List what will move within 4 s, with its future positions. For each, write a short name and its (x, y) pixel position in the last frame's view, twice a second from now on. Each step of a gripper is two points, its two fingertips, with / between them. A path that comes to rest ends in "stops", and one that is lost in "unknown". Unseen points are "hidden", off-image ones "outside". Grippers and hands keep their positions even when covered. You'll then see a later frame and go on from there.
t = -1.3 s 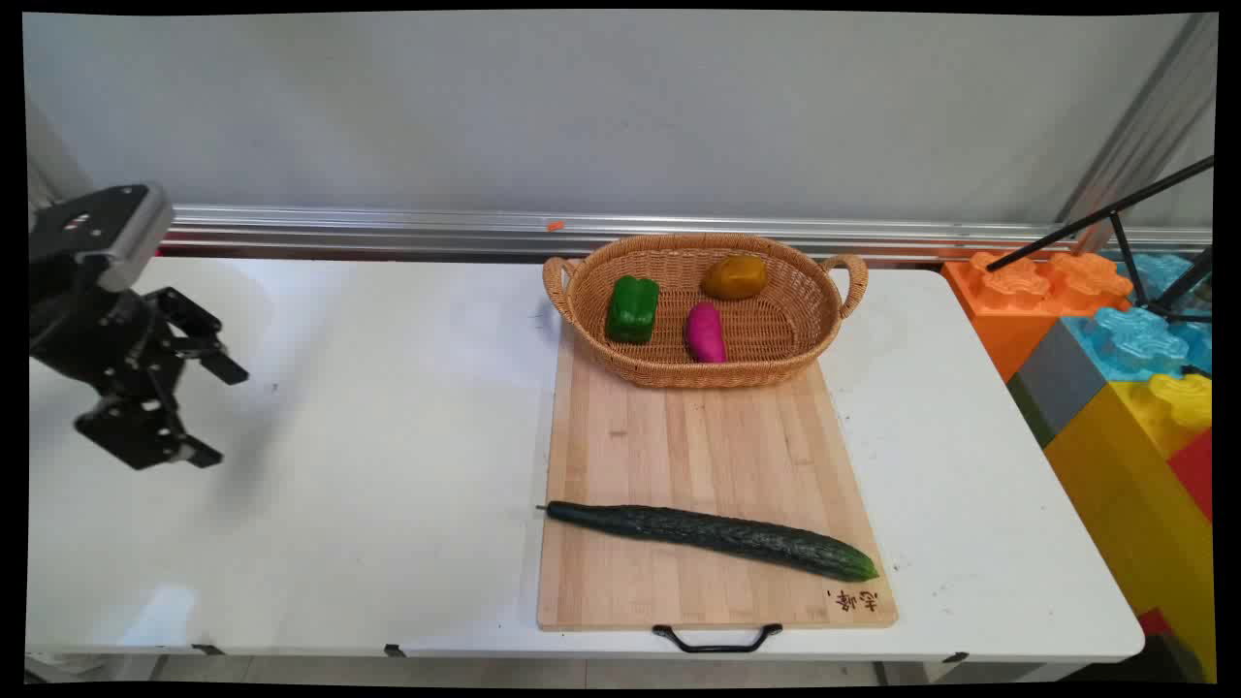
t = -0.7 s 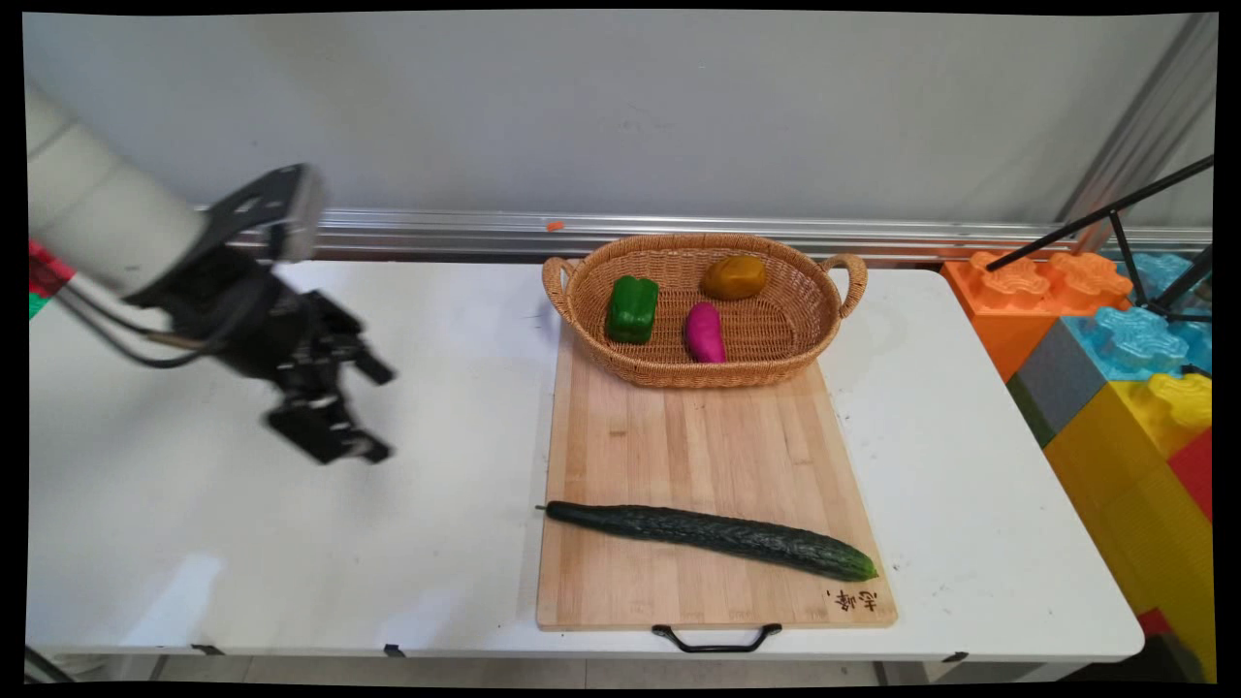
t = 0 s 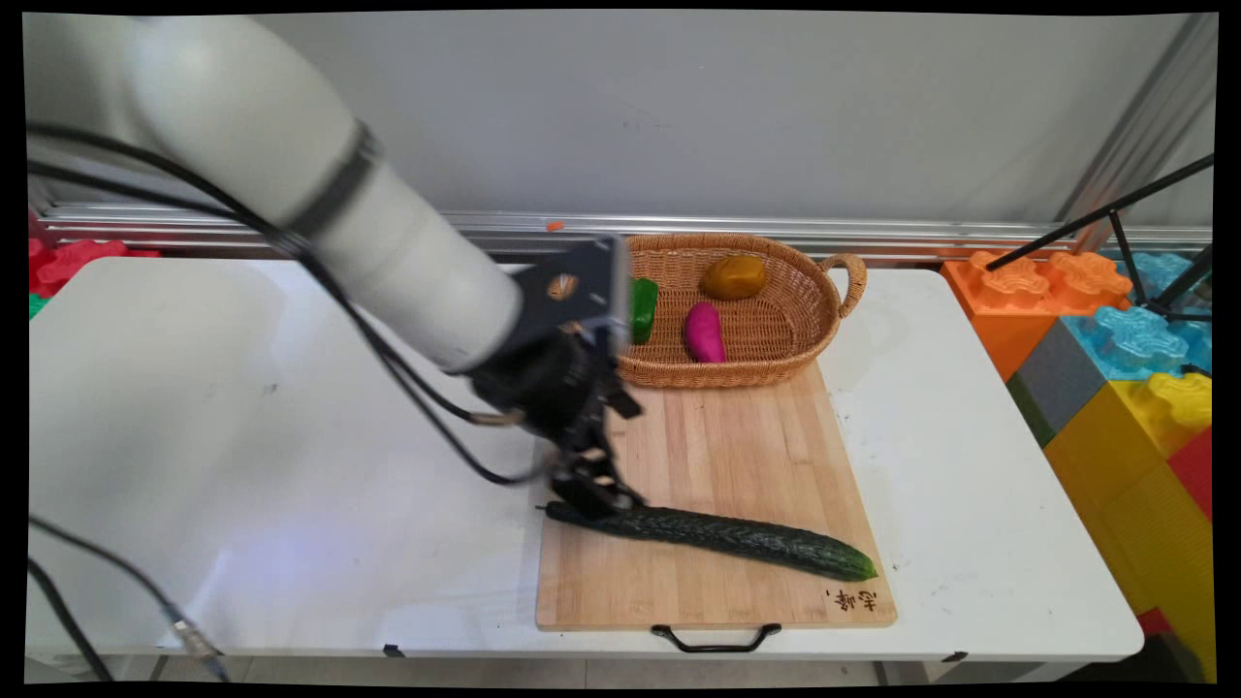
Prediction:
dark green cucumber: (712, 535) (712, 535) (712, 535) (712, 521) (710, 501) (719, 416) (727, 365) (735, 351) (743, 337)
black robot gripper: (638, 413)/(638, 504) (700, 471)/(700, 554) (722, 498)/(722, 573) (740, 506)/(736, 549) (741, 486)/(735, 525) (751, 398)/(747, 436) (762, 344)/(761, 379) (771, 328)/(775, 359) (781, 311)/(788, 339)

